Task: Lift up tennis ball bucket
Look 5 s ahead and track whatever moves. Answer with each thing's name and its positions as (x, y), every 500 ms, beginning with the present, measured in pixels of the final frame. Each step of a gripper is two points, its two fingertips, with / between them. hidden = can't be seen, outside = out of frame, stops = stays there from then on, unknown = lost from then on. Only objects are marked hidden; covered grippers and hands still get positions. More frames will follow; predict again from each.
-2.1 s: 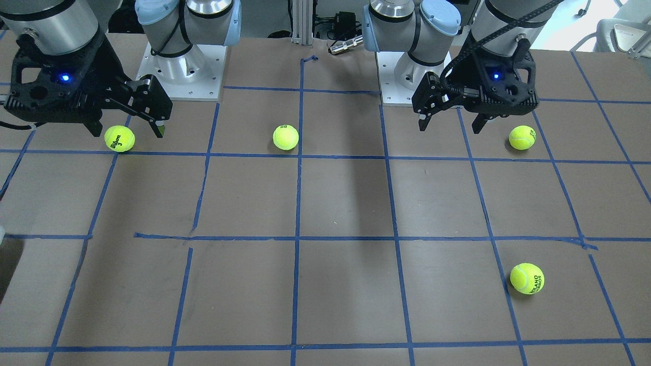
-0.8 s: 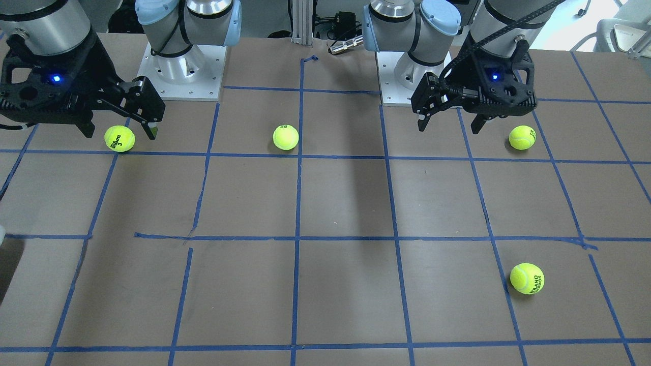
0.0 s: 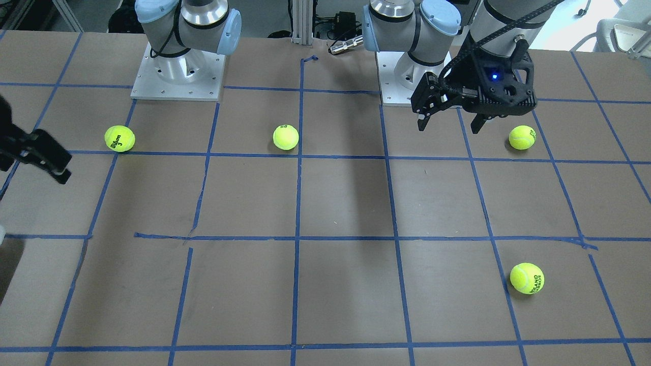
white and blue tennis ball can: hidden hidden hidden hidden hidden hidden hidden (256, 306) (281, 306) (327, 305) (347, 303)
robot's left gripper: (470, 131)/(421, 129) (470, 131)/(422, 129) (470, 131)/(421, 129) (470, 131)/(421, 129) (470, 131)/(422, 129) (471, 131)/(422, 129) (478, 131)/(429, 130) (488, 131)/(439, 131) stops
robot's right gripper: (64, 179)/(10, 167) outside outside outside outside (0, 278)/outside (99, 287)/(64, 316) (224, 291)/(218, 327) (287, 294)/(294, 327) (333, 294)/(341, 327) (340, 281)/(351, 318)

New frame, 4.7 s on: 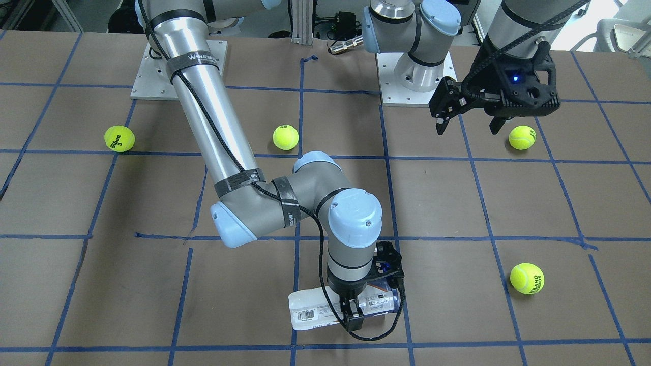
white and blue tennis ball can: (345, 305) (348, 302) (352, 300) (352, 300) (352, 300) (352, 300) (352, 300) (352, 300) (352, 300) (354, 300) (358, 301)
robot's left gripper: (489, 132)/(440, 132) (490, 133)/(441, 134) (500, 142)/(454, 143) (488, 184)/(444, 184) (464, 241)/(426, 241) (435, 272)/(402, 273) (420, 286)/(390, 287) (408, 290)/(381, 292) (399, 290)/(374, 294) (392, 291)/(370, 295) (382, 298)/(379, 299)
robot's right gripper: (339, 289)/(347, 323) (336, 274)/(348, 312) (265, 261)/(264, 307) (185, 218)/(157, 260) (163, 176)/(104, 196) (167, 165)/(104, 167) (184, 151)/(126, 152) stops

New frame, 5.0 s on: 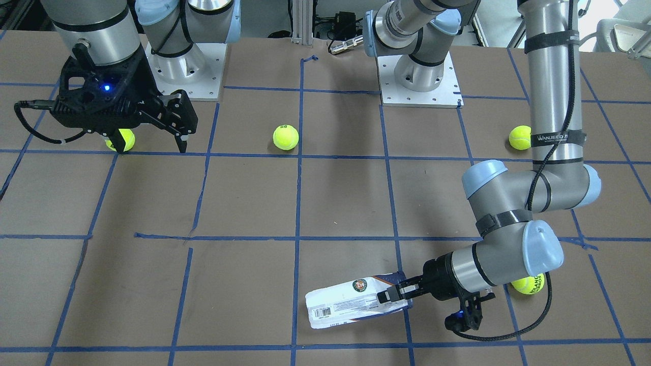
white and blue tennis ball can: (357, 301) (369, 303) (380, 304) (371, 296) (362, 287) (353, 279) stops
robot's left gripper: (381, 298)/(379, 298) (392, 308)/(391, 308) (380, 304)/(380, 304) (370, 287)/(370, 287) (358, 281)/(358, 281) (343, 276)/(343, 276) (355, 265)/(328, 263) (378, 240)/(328, 238) (405, 211)/(351, 210) (474, 166)/(419, 168) (491, 140)/(440, 144)

